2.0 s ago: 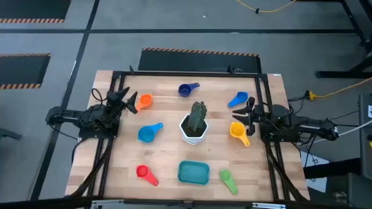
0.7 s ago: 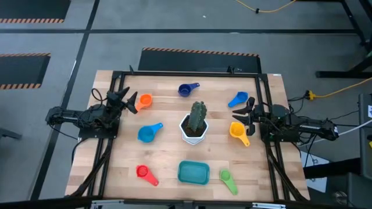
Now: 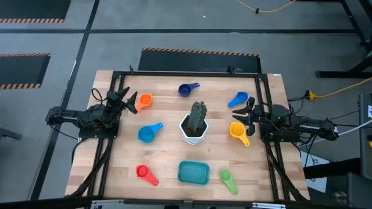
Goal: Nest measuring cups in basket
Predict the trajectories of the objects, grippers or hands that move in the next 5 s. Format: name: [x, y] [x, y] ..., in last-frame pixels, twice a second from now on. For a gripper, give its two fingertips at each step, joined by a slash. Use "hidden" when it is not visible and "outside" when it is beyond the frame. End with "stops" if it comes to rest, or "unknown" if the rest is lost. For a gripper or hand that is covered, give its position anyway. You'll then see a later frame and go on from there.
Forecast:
light blue measuring cup: [149, 132] [149, 132] [149, 132] [149, 132] [149, 132] [149, 132] [149, 132] [149, 132] [151, 134] [153, 138] [160, 150]
robot's left gripper: [130, 87]/[137, 92] [130, 87]/[137, 92] [134, 89]/[140, 94] [140, 94]/[144, 102] [141, 115]/[144, 123] [140, 119]/[144, 127] [141, 121]/[145, 129] [142, 125]/[145, 131] [144, 128]/[144, 130] [149, 134]/[149, 134] [156, 147]/[156, 147]

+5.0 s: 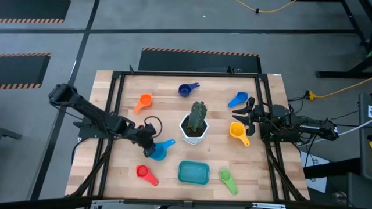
light blue measuring cup: [160, 150] [166, 155] [166, 155] [166, 155] [166, 155] [166, 155] [166, 155] [166, 155] [166, 155] [159, 157] [154, 152]
robot's left gripper: [156, 147]/[156, 147] [162, 150]/[162, 150] [161, 149]/[162, 150] [161, 147]/[163, 151] [160, 139]/[162, 143] [159, 135]/[160, 140] [154, 148]/[157, 152] [153, 151]/[157, 154] [155, 152]/[158, 155] [153, 148]/[153, 148] [156, 139]/[156, 140]
robot's right gripper: [233, 116]/[233, 112] [233, 115]/[233, 112] [232, 116]/[233, 112] [233, 115]/[233, 112] [235, 110]/[236, 107] [243, 111]/[242, 108] [234, 114]/[233, 111] [233, 115]/[231, 112] stops

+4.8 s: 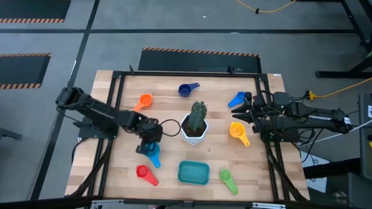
robot's left gripper: [155, 142]/[155, 142] [160, 140]/[160, 141] [163, 138]/[161, 140] [165, 139]/[163, 143] [162, 134]/[161, 139] [163, 130]/[162, 135] stops
robot's right gripper: [232, 116]/[231, 112] [230, 115]/[229, 112] [230, 115]/[229, 112] [230, 115]/[229, 112] [233, 113]/[233, 110] [244, 112]/[246, 109] [243, 119]/[245, 117] [240, 121]/[242, 119] [239, 125]/[240, 121] [238, 126]/[238, 123] [239, 125]/[239, 125]

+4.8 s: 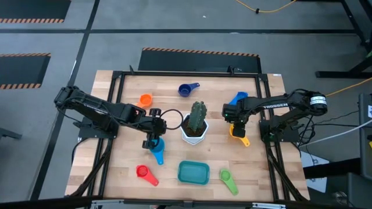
yellow measuring cup: [239, 132] [237, 136] [235, 139] [224, 131] [210, 120] [198, 94] [185, 75] [181, 70] stops
robot's left gripper: [163, 130]/[162, 135] [163, 131]/[162, 136] [163, 139]/[162, 143] [174, 149]/[172, 154] [183, 129]/[184, 135] [174, 97]/[178, 104] [175, 79]/[180, 85] [175, 67]/[179, 72] [172, 67]/[177, 71] [169, 66]/[173, 71] [162, 80]/[167, 84]
robot's right gripper: [238, 127]/[239, 124] [237, 126]/[237, 126] [236, 129]/[236, 129] [230, 135]/[230, 135] [215, 112]/[215, 112] [206, 82]/[206, 82] [194, 67]/[194, 67] [188, 64]/[188, 64] stops

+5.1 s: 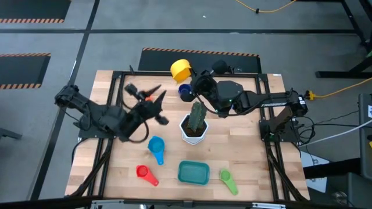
yellow measuring cup: [181, 71] [177, 81] [173, 90] [170, 98] [173, 96] [174, 98] [171, 116] [159, 136] [156, 139] [156, 143] [157, 145]
robot's left gripper: [161, 85]/[165, 90] [165, 111]/[168, 116] [167, 107]/[170, 112] [169, 108]/[170, 109] [170, 110]/[170, 110] [170, 110]/[170, 110] [167, 136]/[167, 136] [158, 157]/[158, 157] [157, 157]/[157, 157] [159, 160]/[159, 160] [160, 161]/[160, 161]
robot's right gripper: [190, 66]/[190, 66] [183, 85]/[183, 85] [178, 92]/[178, 92] [178, 92]/[178, 92] [176, 93]/[179, 89] [197, 89]/[203, 81] [216, 106]/[218, 98] stops

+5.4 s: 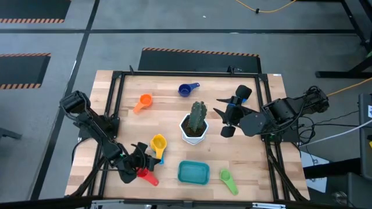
robot's left gripper: [161, 161]/[161, 161] [160, 162]/[161, 163] [158, 167]/[160, 167] [161, 165]/[163, 167] [167, 126]/[168, 128] [166, 87]/[167, 89] [174, 75]/[176, 77] [176, 81]/[179, 82] [179, 87]/[181, 89] [178, 87]/[181, 88] [178, 91]/[181, 92]
robot's right gripper: [215, 108]/[217, 100] [215, 108]/[217, 100] [215, 108]/[217, 100] [215, 108]/[217, 100] [215, 109]/[217, 101] [214, 100]/[217, 93] [212, 97]/[215, 90] stops

